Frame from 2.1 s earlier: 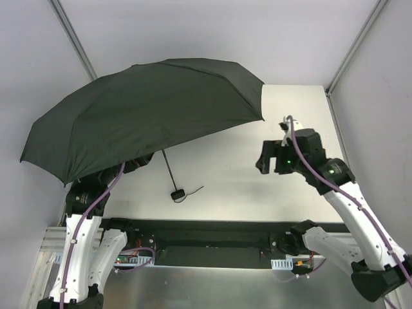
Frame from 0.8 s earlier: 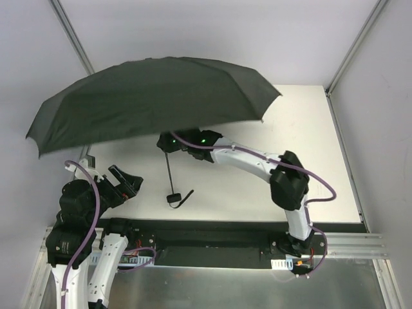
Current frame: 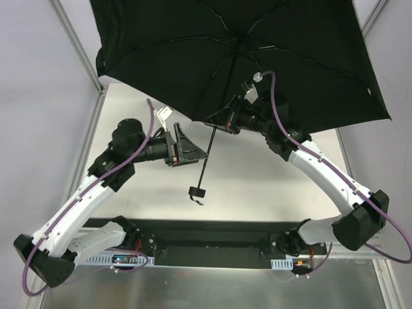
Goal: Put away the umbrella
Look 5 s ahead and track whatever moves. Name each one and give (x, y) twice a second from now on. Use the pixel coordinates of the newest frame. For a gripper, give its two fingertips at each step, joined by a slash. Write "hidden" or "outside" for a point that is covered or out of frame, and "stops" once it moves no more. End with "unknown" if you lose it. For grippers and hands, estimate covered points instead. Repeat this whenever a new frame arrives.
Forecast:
black folding umbrella: (237, 68) (258, 73) (257, 76) (250, 74) (249, 74) (241, 73) (238, 73) (231, 69) (246, 79) (247, 71) (234, 82)
robot's left gripper: (200, 159)/(207, 154) (228, 160)/(231, 158) (232, 163)/(232, 163) (235, 163)/(235, 162) (235, 163)/(235, 163) (233, 161)/(234, 161) (233, 161)/(233, 161) (230, 154)/(230, 154) (228, 165)/(228, 165) (223, 168)/(233, 166) (217, 155)/(217, 155)
robot's right gripper: (205, 120)/(205, 121) (214, 119)/(214, 119) (229, 109)/(237, 118) (236, 79)/(247, 94) (239, 55)/(246, 68) (237, 58)/(241, 65) (232, 61)/(238, 71) (227, 61)/(228, 63) (235, 89)/(237, 91) (236, 67)/(237, 69) (230, 82)/(233, 84)

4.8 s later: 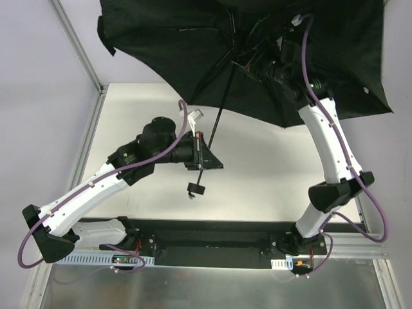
black folding umbrella: (245, 63) (222, 103) (233, 97) (234, 114) (224, 140) (222, 131) (220, 121) (218, 111) (230, 122) (233, 131) (231, 124)
robot's left gripper: (222, 162)/(222, 162) (222, 145)/(223, 145) (211, 150)/(225, 145) (197, 146)/(211, 144) (184, 168)/(195, 166) (198, 166)/(212, 161) (211, 157)/(217, 155) (214, 152)/(214, 152) (211, 144)/(212, 144) (212, 154)/(212, 154) (220, 144)/(221, 144)
robot's right gripper: (235, 61)/(236, 63) (218, 112)/(220, 114) (236, 104)/(238, 106) (229, 131)/(231, 133) (217, 156)/(220, 157) (216, 130)/(218, 131) (215, 126)/(217, 128) (214, 123)/(217, 125) (215, 140)/(229, 149) (222, 152)/(234, 164) (224, 170)/(238, 178)

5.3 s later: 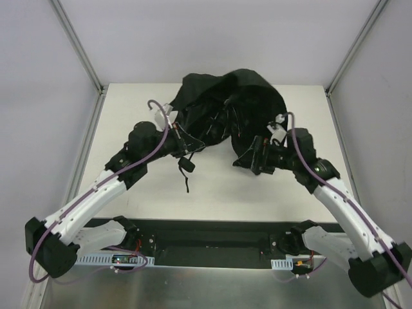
black folding umbrella: (229, 118) (205, 110) (188, 122) (194, 143) (199, 146) (212, 142) (220, 130) (218, 123) (218, 118) (218, 116) (219, 113)
robot's left gripper: (204, 144)/(205, 144) (191, 138)/(191, 138) (182, 152)/(183, 152) (189, 172)/(189, 172) (191, 174)/(191, 174) (199, 172)/(199, 172) (204, 160)/(204, 160) (210, 155)/(210, 155) (215, 154)/(215, 154) (209, 149)/(209, 149) (211, 149)/(212, 149)
robot's right gripper: (233, 163)/(246, 166) (231, 136)/(239, 142) (245, 112)/(253, 120) (208, 133)/(214, 136) (214, 129)/(232, 131) (230, 130)/(247, 135) (248, 135)/(261, 145) (238, 114)/(246, 125) (214, 109)/(230, 117) (242, 143)/(255, 153) (223, 119)/(238, 129)

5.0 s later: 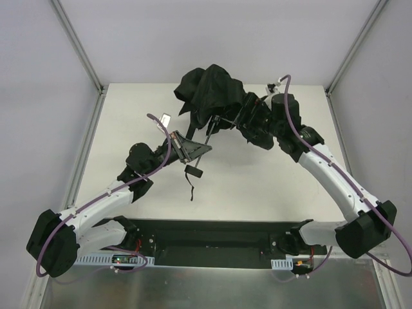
black folding umbrella: (219, 113) (217, 114) (219, 115) (224, 121) (225, 129) (230, 134) (236, 138) (236, 142) (224, 162) (218, 167) (221, 167)
robot's left gripper: (211, 148)/(211, 148) (216, 145)/(216, 145) (210, 157)/(216, 160) (189, 125)/(203, 127) (206, 124)/(206, 124) (183, 132)/(192, 130) (217, 126)/(232, 126) (230, 140)/(230, 140) (209, 164)/(209, 164) (206, 163)/(206, 163) (204, 165)/(204, 165)
robot's right gripper: (222, 116)/(236, 126) (212, 107)/(226, 116) (220, 120)/(223, 121) (230, 128)/(232, 128) (234, 136)/(236, 135) (240, 139)/(243, 139) (246, 142)/(251, 141) (243, 147)/(247, 146) (224, 172)/(227, 170) (227, 184)/(238, 180) (228, 181)/(228, 181)

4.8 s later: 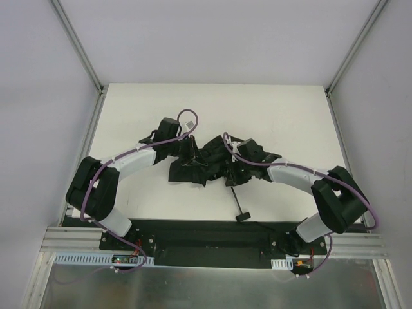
robot's left gripper: (208, 163)/(208, 163) (192, 165)/(192, 165) (191, 171)/(205, 167) (197, 165)/(208, 162) (197, 168)/(202, 166) (191, 176)/(191, 176) (212, 175)/(212, 175) (211, 177)/(211, 177) (210, 178)/(210, 178) (210, 179)/(210, 179) (207, 178)/(207, 178)
robot's right gripper: (227, 184)/(229, 183) (233, 181)/(234, 180) (231, 181)/(231, 181) (231, 181)/(231, 181) (231, 182)/(231, 182) (227, 184)/(227, 184) (222, 184)/(223, 184) (226, 176)/(243, 172) (223, 167)/(240, 163) (214, 174)/(231, 165) (212, 177)/(228, 166)

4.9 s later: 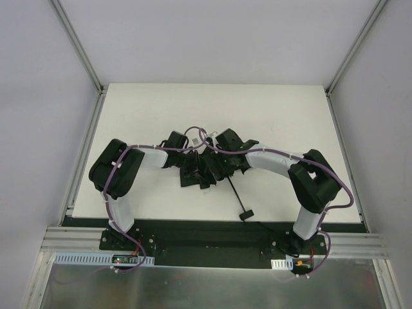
black folding umbrella: (219, 170) (218, 170) (222, 172) (224, 173) (223, 172) (222, 172) (219, 172) (224, 177) (224, 173) (224, 160) (223, 154)
robot's left gripper: (207, 178)/(207, 178) (206, 178)/(206, 178) (203, 179)/(203, 179) (203, 179)/(203, 179) (203, 179)/(203, 179) (200, 179)/(200, 179) (199, 179)/(199, 179) (187, 171)/(192, 169) (198, 170)/(212, 168) (201, 155)/(201, 155) (201, 150)/(203, 150)
robot's right gripper: (212, 177)/(228, 166) (215, 173)/(223, 168) (215, 179)/(229, 170) (218, 182)/(236, 171) (211, 179)/(229, 169) (217, 177)/(228, 171) (217, 174)/(219, 173) (223, 182)/(226, 180) (224, 173)/(227, 171) (223, 161)/(226, 160) (223, 150)/(225, 150)

